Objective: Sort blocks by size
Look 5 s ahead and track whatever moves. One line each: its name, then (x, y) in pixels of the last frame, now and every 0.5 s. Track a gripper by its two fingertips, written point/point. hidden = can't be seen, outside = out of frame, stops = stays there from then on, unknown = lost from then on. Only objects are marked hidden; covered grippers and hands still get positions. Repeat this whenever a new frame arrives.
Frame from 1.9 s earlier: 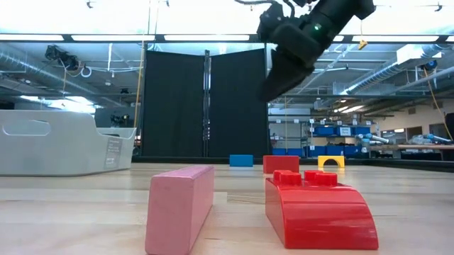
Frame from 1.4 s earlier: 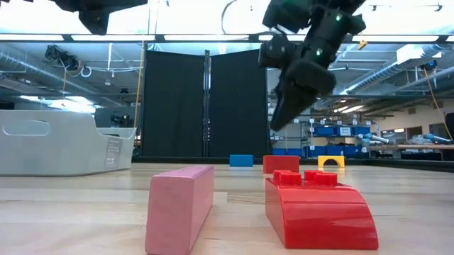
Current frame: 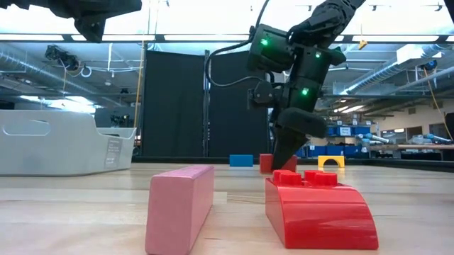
red rectangular block: (278, 164) (305, 80) hidden hidden hidden hidden hidden hidden hidden hidden hidden
robot's left gripper: (141, 5)/(140, 4) (140, 10)/(139, 9) (140, 12)/(139, 11) (140, 12)/(140, 11) (149, 38)/(149, 37) (136, 28)/(135, 14) outside outside outside outside outside
robot's right gripper: (274, 171)/(273, 170) (271, 92)/(268, 94) outside outside (317, 1)/(314, 28) (258, 13)/(260, 26) (258, 11)/(260, 26) stops

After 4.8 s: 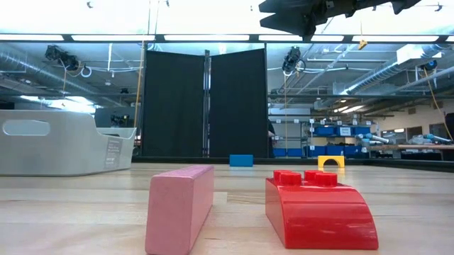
long wooden block: hidden hidden hidden (192, 61) (342, 17) hidden hidden hidden hidden hidden hidden
robot's left gripper: outside outside outside (190, 74)/(192, 64) (373, 37)/(384, 18) outside outside outside (283, 46)/(290, 22) (168, 38)/(166, 19) (155, 41)/(152, 22)
robot's right gripper: (258, 10)/(259, 24) (258, 7)/(259, 21) outside/(265, 3) outside outside outside outside outside outside (260, 70)/(270, 76) (235, 125)/(243, 124)

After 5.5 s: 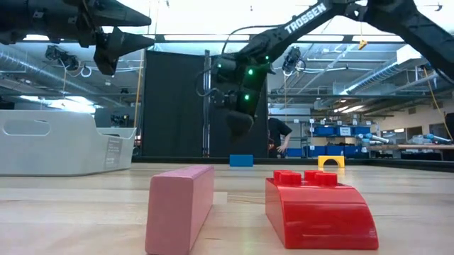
blue rectangular block: (241, 161) (241, 161) (240, 160) (241, 145) (283, 81) (421, 47) hidden hidden hidden hidden hidden
robot's left gripper: (154, 41)/(151, 22) (154, 43)/(151, 24) (154, 42)/(151, 24) (154, 43)/(151, 24) (153, 47)/(151, 28) (152, 52)/(148, 34) (148, 63)/(145, 44) (118, 66)/(103, 49) outside outside outside
robot's right gripper: (231, 149)/(236, 143) (240, 158)/(243, 154) (243, 169)/(244, 165) (244, 156)/(245, 154) (270, 81)/(267, 83) outside outside outside outside outside outside

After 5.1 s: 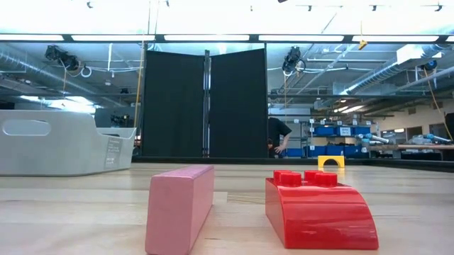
small red block: hidden hidden (58, 55) (81, 91) hidden hidden hidden hidden hidden hidden hidden
red curved studded brick: (319, 210) (319, 210) (319, 210) (319, 210) (319, 210) (319, 210) (319, 210) (319, 210) (319, 210) (325, 209) (310, 180)
robot's left gripper: outside outside outside (88, 98)/(91, 100) (104, 123)/(113, 121) (155, 75)/(158, 60) (155, 47)/(153, 23) (146, 27)/outside (144, 24)/outside (142, 31)/(133, 5) (146, 24)/outside
robot's right gripper: outside outside outside outside outside outside/(246, 36) (298, 15)/(269, 75) (254, 119)/(314, 144) (264, 170)/(343, 185) (275, 233)/(353, 235) (308, 230)/(340, 225)

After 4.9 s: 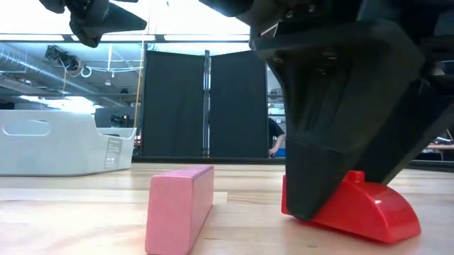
red curved studded brick: (349, 205) (156, 76) hidden hidden hidden hidden hidden hidden hidden hidden hidden
pink rectangular block: (179, 208) (179, 208) (179, 208) (179, 208) (179, 208) (179, 208) (208, 203) (257, 195) (295, 188) hidden hidden
robot's left gripper: (146, 25)/outside outside outside outside outside (123, 76)/(42, 77) (206, 142)/(117, 160) (249, 237)/outside (313, 171)/(304, 177) outside outside
robot's right gripper: (315, 240)/(350, 236) (138, 81)/(165, 89) (78, 57)/(97, 66) (68, 30)/(101, 47) (177, 21)/(199, 36) outside outside outside outside outside outside

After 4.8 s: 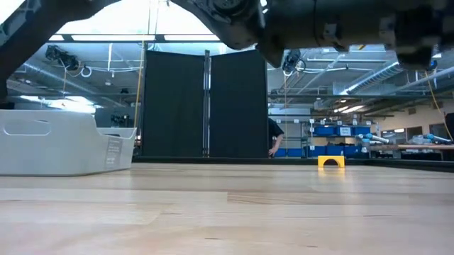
dark gray plastic bin: hidden hidden hidden hidden (452, 106) (451, 113) (449, 119) (443, 130) (438, 139) stops
robot's left gripper: outside outside outside (176, 26)/(176, 16) (164, 28)/(164, 18) stops
robot's right gripper: outside outside (304, 66)/(316, 71) (320, 141)/(328, 138) (328, 162)/(331, 156) (332, 160)/(333, 155) (344, 160)/(341, 155) (335, 161)/(330, 156) (332, 160)/(329, 157) stops

